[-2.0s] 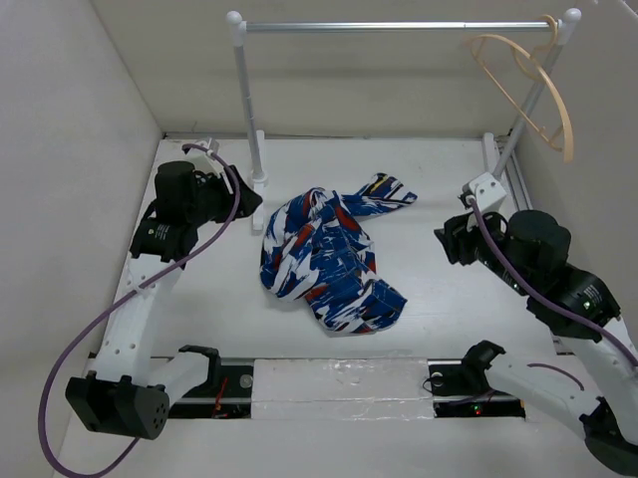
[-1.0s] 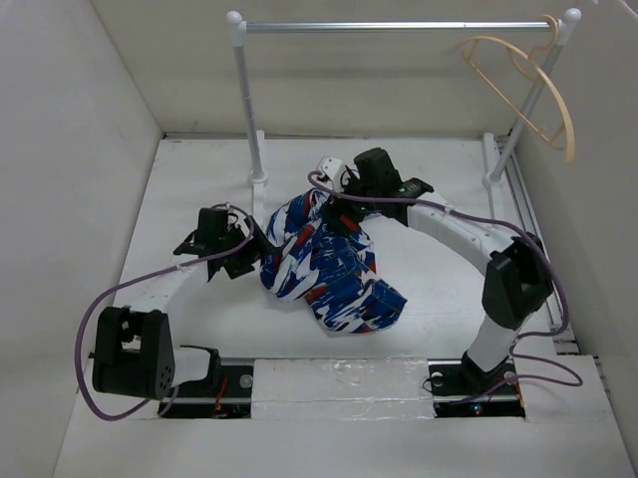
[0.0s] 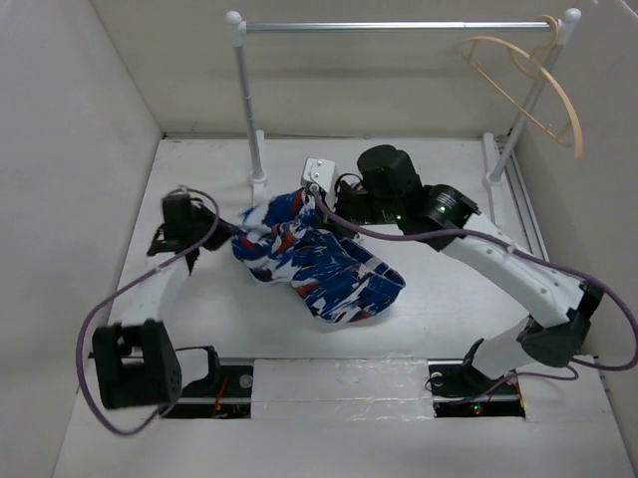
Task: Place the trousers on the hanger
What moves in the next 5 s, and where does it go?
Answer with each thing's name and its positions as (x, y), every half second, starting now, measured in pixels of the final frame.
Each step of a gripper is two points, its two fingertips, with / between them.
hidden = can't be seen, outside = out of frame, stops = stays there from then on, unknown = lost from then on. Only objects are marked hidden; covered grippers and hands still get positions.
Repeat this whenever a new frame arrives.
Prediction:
blue patterned trousers: (319, 259) (258, 259) (328, 265) (349, 267) (349, 266) (349, 260) (349, 250) (357, 255) (357, 255) (357, 255) (354, 261)
robot's left gripper: (235, 229)/(237, 228) (110, 119)/(113, 117) (268, 178)/(297, 171) (238, 241)/(265, 232) (243, 289)/(267, 273) (257, 263)/(259, 262) (262, 217)/(266, 215) (231, 277)/(262, 254) (212, 287)/(230, 255) (203, 272)/(216, 246) (203, 231)/(205, 228)
robot's right gripper: (311, 222)/(311, 221) (341, 215)/(341, 213) (445, 205)/(446, 205) (409, 231)/(409, 231) (330, 335)/(337, 312) (352, 315)/(352, 315) (362, 292)/(362, 292) (387, 287)/(387, 287) (322, 290)/(333, 260) (252, 295)/(259, 264) (253, 291)/(253, 291)

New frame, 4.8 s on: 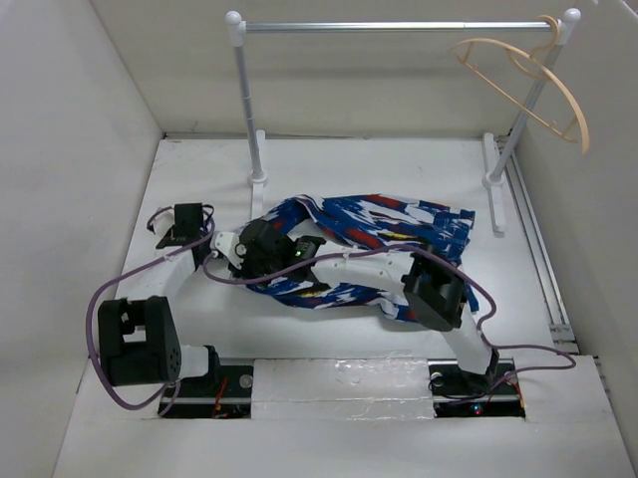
blue patterned trousers: (357, 255) (348, 273) (344, 285) (347, 287) (354, 285) (377, 277) (376, 279) (376, 279) (376, 279) (374, 281) (370, 282)
robot's left gripper: (208, 249)/(209, 247) (180, 183)/(182, 180) (188, 215)/(190, 213) (197, 218)/(199, 216) (203, 221)/(205, 219) (209, 225)/(211, 223) (192, 248)/(214, 225) (215, 254)/(230, 237) (227, 242)/(228, 240) (239, 302)/(254, 282) (199, 252)/(216, 228)
robot's right gripper: (245, 278)/(245, 278) (270, 309)/(270, 308) (328, 255)/(337, 236) (419, 235)/(445, 232) (427, 239)/(437, 241) (484, 221)/(489, 224) (444, 220)/(448, 220) (353, 246)/(364, 234) (317, 246)/(326, 229) (340, 283)/(346, 269) (353, 264)/(353, 264)

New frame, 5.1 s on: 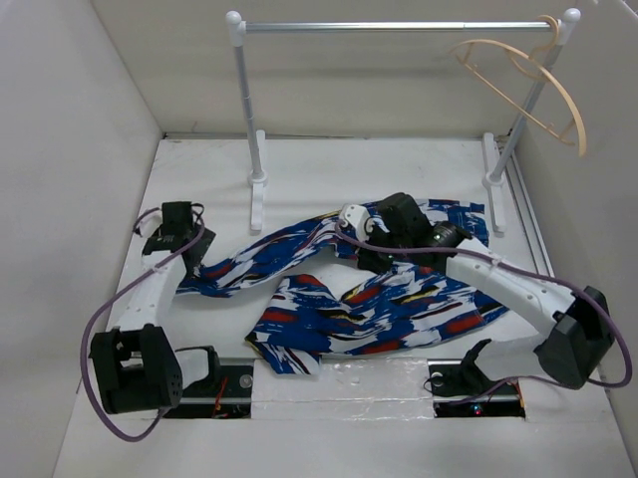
blue patterned trousers: (369, 282) (369, 282) (366, 277) (365, 276) (365, 275) (368, 271) (377, 273) stops
robot's left gripper: (191, 266)/(206, 242) (187, 271)/(197, 257) (171, 207)/(173, 205) (172, 213)/(174, 211) (175, 214)/(177, 212) (176, 215)/(178, 214) (185, 205)/(186, 203) (184, 204)/(203, 186) (213, 175)/(216, 173) (189, 141)/(199, 134) (191, 154)/(202, 147)
robot's right gripper: (358, 266)/(360, 262) (364, 271)/(368, 264) (397, 258)/(406, 252) (449, 259)/(474, 259) (469, 243)/(495, 250) (474, 239)/(474, 239) (517, 246)/(517, 246) (464, 220)/(479, 220) (297, 312)/(302, 294) (268, 341)/(268, 319) (271, 325)/(271, 325)

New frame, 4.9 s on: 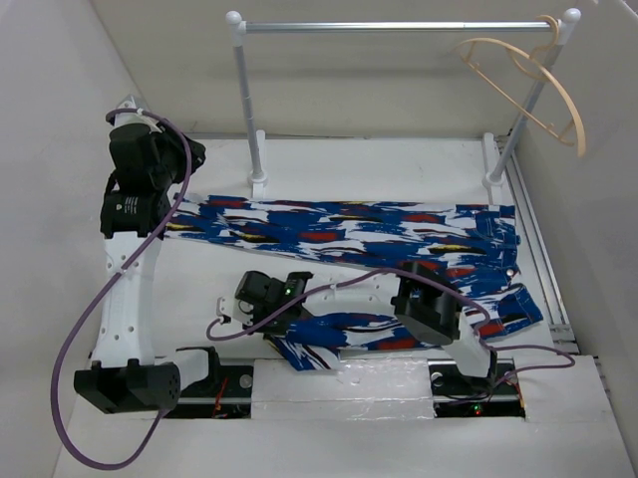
blue patterned trousers: (377, 271) (385, 258) (387, 262) (387, 262) (387, 262) (384, 262) (360, 265) (359, 265) (358, 264) (355, 259) (355, 257)
robot's left gripper: (191, 153)/(202, 146) (200, 148)/(212, 142) (246, 175)/(259, 172) (283, 277)/(304, 275) (320, 279)/(332, 277) (310, 273)/(313, 272) (178, 231)/(180, 229) (156, 244)/(158, 242) (173, 241)/(175, 238) (188, 240)/(191, 238) (200, 236)/(203, 235)
robot's right gripper: (271, 330)/(271, 330) (350, 228)/(350, 228) (375, 324)/(383, 305) (384, 265)/(391, 256) (384, 272)/(391, 264) (387, 268)/(394, 259) (391, 266)/(407, 251) (417, 269)/(435, 260) (450, 261)/(470, 263) (467, 227)/(489, 231) (516, 298)/(533, 314)

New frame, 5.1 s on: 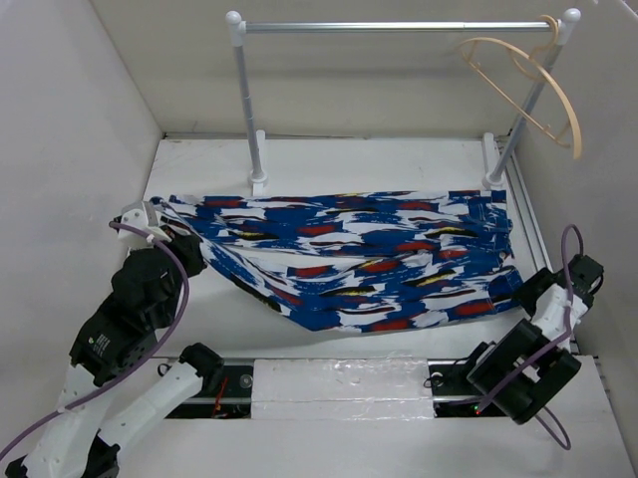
blue patterned trousers: (355, 257) (357, 257) (355, 250) (350, 241) (353, 226) (353, 223) (351, 222) (349, 219) stops
robot's left gripper: (195, 234)/(198, 233) (184, 234)/(188, 233) (173, 225)/(176, 224) (186, 219)/(189, 218) (176, 187)/(178, 186) (167, 198)/(169, 197) (158, 210)/(160, 208) (165, 204)/(192, 195) (137, 207)/(162, 182) (169, 214)/(176, 205) (184, 226)/(194, 211)
robot's right gripper: (515, 301)/(530, 318) (515, 300)/(516, 301) (535, 268)/(535, 268) (517, 226)/(517, 226) (508, 201)/(508, 201) (507, 191)/(507, 191) (505, 194)/(505, 194) (498, 188)/(507, 189) (477, 182)/(500, 185) (477, 175)/(477, 175) (432, 182)/(433, 182)

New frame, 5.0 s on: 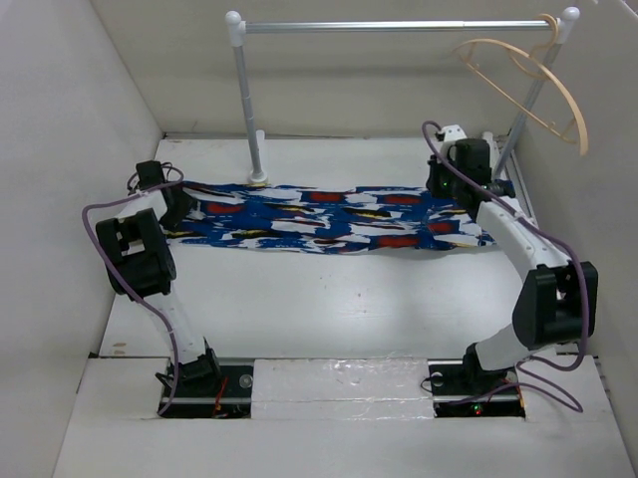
blue patterned trousers: (345, 217) (345, 217) (344, 218) (343, 220) (342, 224) (340, 225) (340, 226) (345, 239) (350, 251) (348, 250) (343, 249)
robot's left gripper: (184, 224)/(194, 210) (189, 215)/(192, 211) (180, 205)/(181, 203) (171, 223)/(172, 221) (158, 259)/(168, 248) (202, 214)/(219, 201) (227, 237)/(232, 233) (211, 257)/(216, 253) (243, 245)/(253, 239) (292, 253)/(296, 252) (265, 264)/(268, 263)
robot's right gripper: (427, 185)/(428, 185) (386, 221)/(386, 220) (373, 235)/(373, 235) (395, 223)/(395, 223) (418, 227)/(433, 223) (453, 242)/(476, 247) (458, 244)/(462, 248) (482, 270)/(483, 271) (500, 264)/(523, 281) (509, 257)/(522, 276) (492, 252)/(492, 252)

